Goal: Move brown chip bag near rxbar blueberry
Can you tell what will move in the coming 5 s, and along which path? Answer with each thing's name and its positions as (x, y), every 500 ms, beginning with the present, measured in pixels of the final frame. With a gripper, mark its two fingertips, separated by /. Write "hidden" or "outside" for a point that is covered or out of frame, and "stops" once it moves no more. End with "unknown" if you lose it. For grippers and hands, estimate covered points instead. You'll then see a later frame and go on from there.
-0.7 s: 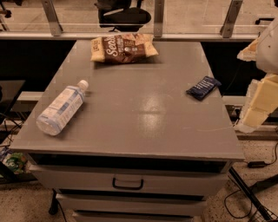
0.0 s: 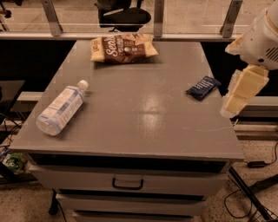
brown chip bag: (123, 49) (123, 49) (123, 49) (123, 49) (123, 49) (122, 49) (120, 50) (120, 49) (127, 49) (136, 50) (145, 54)
robot gripper: (225, 114)/(227, 50) (200, 93)/(205, 43) (174, 72)/(183, 36) (158, 69)/(166, 38) (143, 66)/(149, 40) (141, 65)/(146, 42) (139, 64)/(144, 43) (139, 61)/(142, 47) (146, 54)/(148, 48) (156, 52)/(158, 47) (166, 56)/(168, 51)

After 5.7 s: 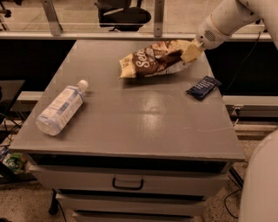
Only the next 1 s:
brown chip bag: (157, 60) (159, 64) (161, 68)
robot gripper: (179, 61)/(181, 56) (182, 67)/(183, 62) (184, 73)/(185, 67)

